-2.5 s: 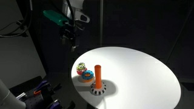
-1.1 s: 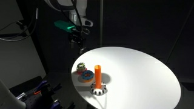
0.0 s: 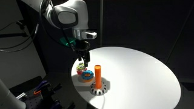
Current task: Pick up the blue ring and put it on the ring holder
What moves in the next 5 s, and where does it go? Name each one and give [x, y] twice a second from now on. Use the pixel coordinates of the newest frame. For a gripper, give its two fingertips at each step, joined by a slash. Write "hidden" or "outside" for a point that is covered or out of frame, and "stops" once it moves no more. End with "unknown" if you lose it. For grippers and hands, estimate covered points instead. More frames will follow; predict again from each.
blue ring: [88, 75] [88, 75] [88, 75] [88, 75] [88, 75] [88, 75] [87, 75] [87, 76] [88, 76] [90, 73] [90, 66]
gripper: [86, 67]/[81, 61] [87, 68]/[82, 63] [90, 72]/[85, 66] [90, 75]/[86, 69] [89, 80]/[86, 73] [90, 82]/[86, 75] [91, 82]/[87, 75] [91, 81]/[88, 76] [91, 81]/[90, 79] [94, 77]/[93, 75] [95, 70]/[93, 68]

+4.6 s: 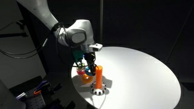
blue ring: [90, 71] [91, 64] [93, 59] [95, 58] [97, 62] [97, 65] [97, 66] [97, 66] [97, 70] [99, 78] [101, 86]
gripper: [94, 76]/[93, 74] [95, 68]/[93, 67] [95, 62]/[93, 61] [100, 61]/[98, 60] [102, 66]/[99, 65] [101, 70]/[99, 68] [101, 70]/[99, 68] [100, 71]/[98, 69] [101, 71]/[97, 67] [101, 72]/[95, 66] [98, 72]/[93, 66]

